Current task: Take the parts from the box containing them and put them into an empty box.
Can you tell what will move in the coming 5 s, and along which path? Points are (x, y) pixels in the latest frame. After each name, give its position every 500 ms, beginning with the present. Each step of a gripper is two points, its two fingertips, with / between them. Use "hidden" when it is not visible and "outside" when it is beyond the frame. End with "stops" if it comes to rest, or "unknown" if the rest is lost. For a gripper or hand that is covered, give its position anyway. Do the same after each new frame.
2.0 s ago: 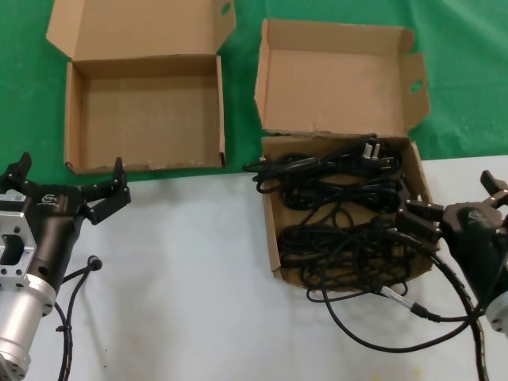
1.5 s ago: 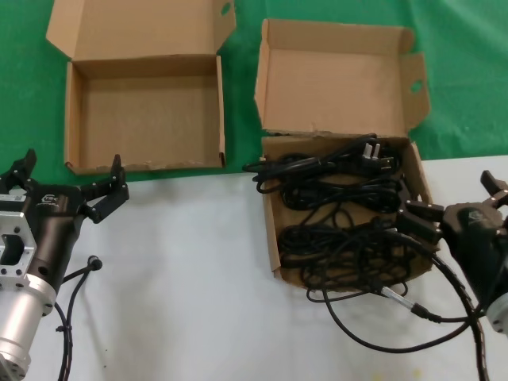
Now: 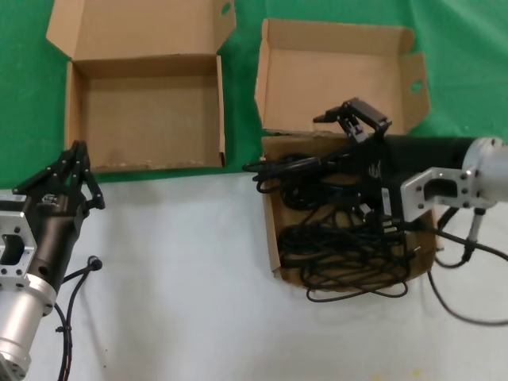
bundled black power cable: (316, 162) (314, 159) (311, 157) (295, 145) (221, 99) (148, 52) (134, 81) (121, 110) (116, 121) stops
robot's left gripper: (73, 143)/(85, 143) (76, 143)/(82, 143) (76, 143)/(82, 143) (76, 143)/(82, 143) (76, 143)/(82, 143) (76, 143)/(82, 143) (76, 143)/(82, 143) (76, 143)/(82, 143) (76, 143)/(82, 143) (73, 143)/(85, 144) (59, 146)/(94, 147)
robot's right gripper: (333, 204)/(318, 127) (315, 190)/(301, 133) (307, 177)/(298, 145) (298, 159)/(294, 145) (219, 103)/(215, 91) (148, 67)/(143, 53) (178, 60)/(170, 31) (270, 48)/outside (316, 107)/(355, 23) (319, 119)/(371, 31) (327, 125)/(393, 49)

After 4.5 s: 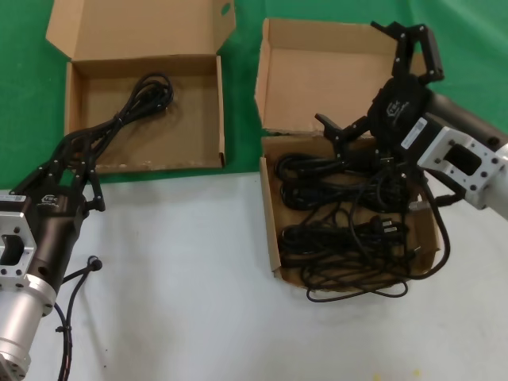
robot's left gripper: (73, 143)/(85, 144) (59, 146)/(94, 147) (41, 151)/(105, 153) (27, 157)/(112, 160) (23, 160)/(112, 162) stops
robot's right gripper: (319, 119)/(371, 31) (327, 125)/(393, 49) (341, 135)/(417, 75) (360, 149)/(442, 109) (384, 170)/(467, 149) (395, 181)/(477, 168) stops

